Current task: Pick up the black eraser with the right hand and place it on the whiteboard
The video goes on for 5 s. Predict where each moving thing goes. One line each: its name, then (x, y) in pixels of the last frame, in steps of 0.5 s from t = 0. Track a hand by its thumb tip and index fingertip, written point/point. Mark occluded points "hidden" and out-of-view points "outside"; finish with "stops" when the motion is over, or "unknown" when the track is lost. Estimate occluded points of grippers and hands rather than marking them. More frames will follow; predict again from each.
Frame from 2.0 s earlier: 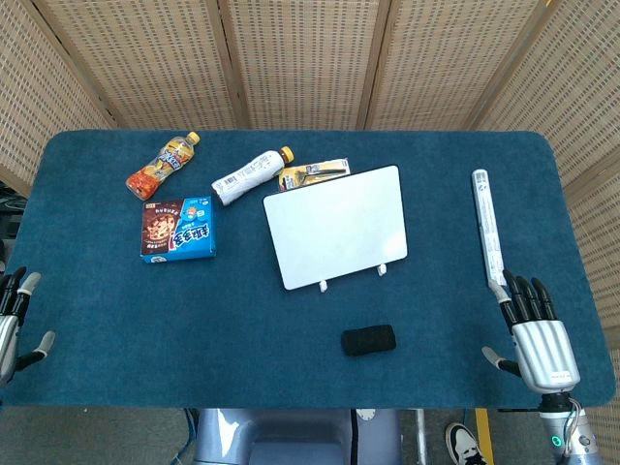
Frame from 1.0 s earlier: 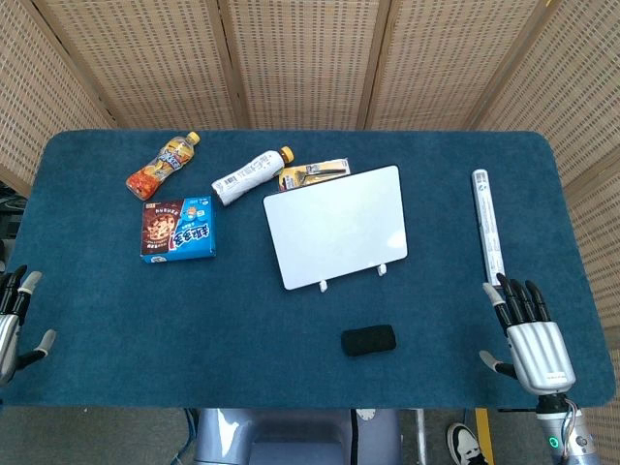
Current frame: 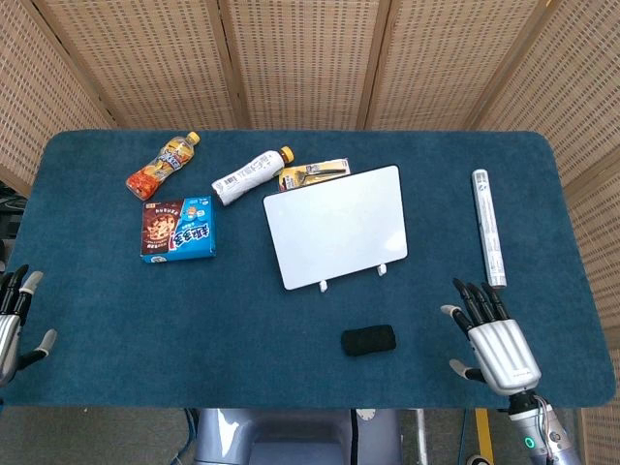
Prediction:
right robot hand: (451, 361)/(443, 309) (406, 370)/(391, 323) (380, 373)/(364, 327) (374, 364)/(359, 320) (376, 361)/(363, 320) (374, 360)/(362, 320) (372, 359)/(361, 321) (372, 358)/(362, 321) (371, 358)/(362, 323) (373, 357)/(366, 327) (374, 355)/(369, 327)

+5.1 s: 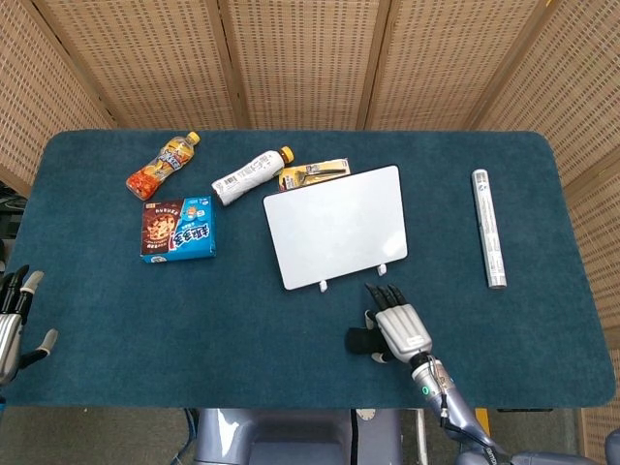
black eraser: (373, 341) (383, 316) (385, 286) (374, 259) (369, 245) (363, 237) (355, 234) (351, 235) (347, 237) (341, 238) (339, 239)
right robot hand: (374, 355)/(370, 326) (382, 331)/(383, 301) (382, 302)/(388, 272) (369, 275)/(379, 246) (364, 261)/(376, 233) (359, 252)/(371, 225) (351, 250)/(361, 223) (347, 250)/(357, 222) (341, 252)/(351, 224) (336, 253)/(346, 225) (333, 254)/(344, 227)

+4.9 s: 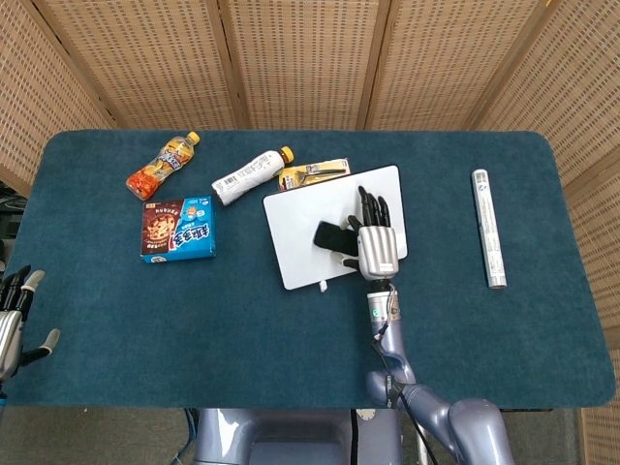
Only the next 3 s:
right robot hand: (333, 254)/(344, 227) (331, 256)/(341, 229) (330, 257)/(340, 221) (341, 259)/(358, 200) (370, 265)/(388, 205) (474, 297)/(497, 235) (502, 319)/(517, 258)

